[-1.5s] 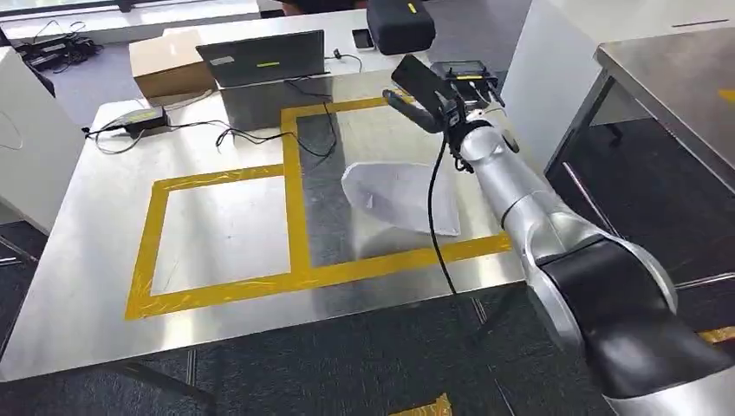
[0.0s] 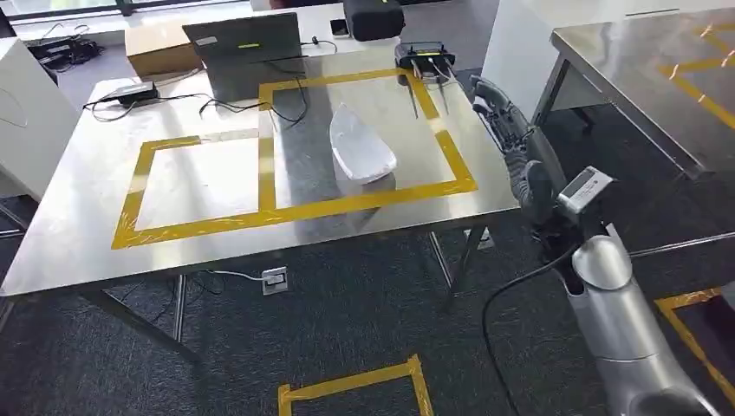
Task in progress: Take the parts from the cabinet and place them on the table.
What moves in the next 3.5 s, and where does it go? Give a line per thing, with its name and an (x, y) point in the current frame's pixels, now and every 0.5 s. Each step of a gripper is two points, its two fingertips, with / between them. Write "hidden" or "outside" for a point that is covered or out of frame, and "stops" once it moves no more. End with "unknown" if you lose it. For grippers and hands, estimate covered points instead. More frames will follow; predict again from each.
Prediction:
white plastic part: (361, 147) (362, 127) (363, 108) (361, 90) (356, 75) (361, 55) (362, 41) (356, 36)
right gripper: (478, 107)/(474, 78) (484, 202)/(485, 182) (491, 297)/(496, 285) outside outside outside outside outside

